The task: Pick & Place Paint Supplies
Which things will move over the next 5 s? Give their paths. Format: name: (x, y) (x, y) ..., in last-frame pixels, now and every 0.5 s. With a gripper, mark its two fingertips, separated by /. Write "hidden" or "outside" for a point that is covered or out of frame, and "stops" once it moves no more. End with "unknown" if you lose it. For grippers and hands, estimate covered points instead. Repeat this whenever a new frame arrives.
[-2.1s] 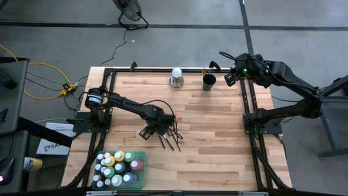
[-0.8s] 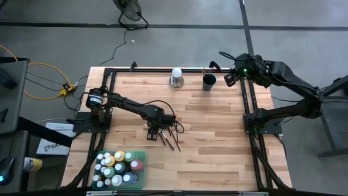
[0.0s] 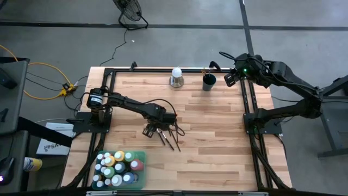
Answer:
short black paintbrush: (162, 138) (160, 138) (160, 138) (161, 138) (164, 134) (171, 124) (178, 115) (194, 97) (203, 91) stops
thin dark paintbrush: (175, 139) (175, 139) (175, 139) (175, 139) (174, 137) (172, 131) (171, 124) stops
black paintbrush with silver ferrule: (168, 142) (168, 142) (168, 142) (168, 142) (169, 141) (171, 139) (173, 137) stops
robot's left gripper: (156, 122)/(153, 127) (159, 125)/(155, 128) (159, 125)/(154, 128) (159, 125)/(155, 128) (156, 127)/(155, 127) (155, 127)/(155, 127) (167, 109)/(167, 109) (185, 82)/(185, 82) (195, 75)/(195, 75) stops
robot's right gripper: (230, 69)/(236, 66) (230, 69)/(235, 66) (230, 69)/(235, 66) (230, 70)/(235, 66) (230, 70)/(235, 66) (228, 72)/(233, 69) (218, 85)/(222, 81) (212, 86)/(214, 82) (204, 88)/(205, 83) (193, 85)/(195, 80) (196, 81)/(196, 80)

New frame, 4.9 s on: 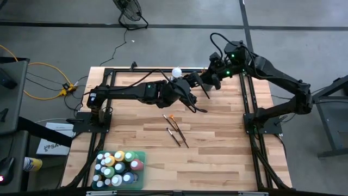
short black paintbrush: (204, 91) (206, 89) (207, 85) (209, 80) (210, 76) (209, 78) stops
robot's left gripper: (197, 74)/(197, 74) (197, 75)/(197, 75) (191, 67)/(189, 73) (165, 74)/(167, 81) (171, 88)/(173, 95) (175, 96)/(176, 102) (175, 96)/(176, 102) (170, 100)/(171, 106) (163, 111)/(161, 117) (165, 111)/(163, 116) (165, 113)/(162, 117)
robot's right gripper: (196, 81)/(196, 79) (196, 81)/(196, 81) (199, 73)/(199, 72) (206, 59)/(206, 59) (213, 62)/(213, 62) (212, 66)/(212, 66) (209, 69)/(211, 68) (207, 74)/(212, 72) (211, 78)/(215, 76) stops

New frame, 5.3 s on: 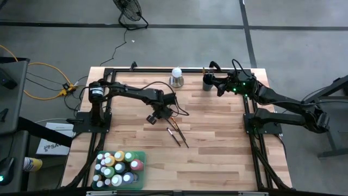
thin dark paintbrush: (170, 123) (170, 120) (169, 116) (169, 114) stops
robot's left gripper: (163, 115)/(162, 117) (161, 116)/(161, 116) (163, 105)/(163, 105) (165, 103)/(164, 103) (166, 100)/(162, 103) (166, 103)/(162, 105) (165, 102)/(161, 104) (164, 103)/(160, 105) (166, 103)/(162, 105) (165, 104)/(162, 106) (162, 106)/(162, 106)
robot's right gripper: (211, 81)/(214, 79) (211, 81)/(214, 79) (208, 86)/(210, 85) stops

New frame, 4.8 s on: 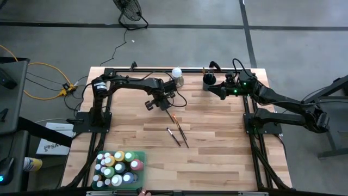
thin dark paintbrush: (168, 114) (172, 113) (175, 112) (184, 111) (198, 109) (201, 107) (202, 107) (202, 107) (202, 105) (207, 84) (208, 82)
robot's left gripper: (163, 106)/(162, 106) (162, 106)/(162, 106) (167, 101)/(167, 101) (179, 97)/(179, 97) (195, 92)/(195, 92) (197, 91)/(197, 91) (198, 91)/(198, 91) (198, 91)/(198, 91) (199, 90)/(197, 90) (186, 83)/(185, 88) (184, 92)/(184, 97)
robot's right gripper: (207, 88)/(209, 87) (207, 88)/(209, 87) (207, 88)/(209, 87) (206, 94)/(207, 93) (206, 97)/(206, 97) (203, 101)/(202, 99) (196, 100)/(196, 99) (195, 96)/(195, 96) (196, 95)/(196, 95) (203, 73)/(203, 73) (211, 65)/(211, 65)

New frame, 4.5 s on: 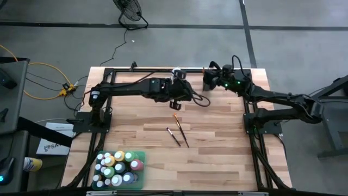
robot's left gripper: (186, 83)/(185, 88) (184, 92)/(184, 97) (184, 92)/(184, 97) (178, 98)/(177, 103) (170, 115)/(168, 119) (167, 124)/(165, 127) (170, 125)/(166, 130) (170, 126)/(166, 131) (168, 128)/(166, 131) (167, 130)/(167, 130) (168, 126)/(168, 126)
robot's right gripper: (203, 73)/(203, 73) (211, 65)/(211, 65) (209, 66)/(210, 66) (207, 71)/(212, 69) (208, 80)/(212, 78) (207, 85)/(210, 82) (207, 85)/(210, 82) (207, 85)/(210, 82) (207, 85)/(210, 82) (207, 85)/(210, 82) (205, 88)/(208, 85)

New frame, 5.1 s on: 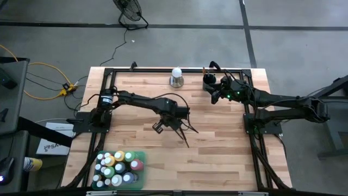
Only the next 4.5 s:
black paintbrush with silver ferrule: (177, 132) (190, 117) (198, 110) (202, 107) (202, 107) (201, 106) (203, 100) (206, 89) (209, 79) (209, 78)
robot's left gripper: (168, 123)/(168, 123) (180, 106)/(180, 106) (194, 93)/(194, 93) (197, 92)/(197, 92) (197, 92)/(197, 92) (197, 92)/(197, 92) (196, 85)/(193, 89) (182, 86)/(182, 92) (181, 95)/(181, 99) (183, 97)/(183, 102)
robot's right gripper: (205, 87)/(208, 85) (203, 95)/(204, 94) (205, 101)/(204, 100) (199, 100)/(198, 99) (197, 100)/(196, 99) (197, 100)/(197, 100) (197, 95)/(197, 95) (200, 77)/(200, 77) (211, 66)/(212, 66) (210, 68)/(211, 68)

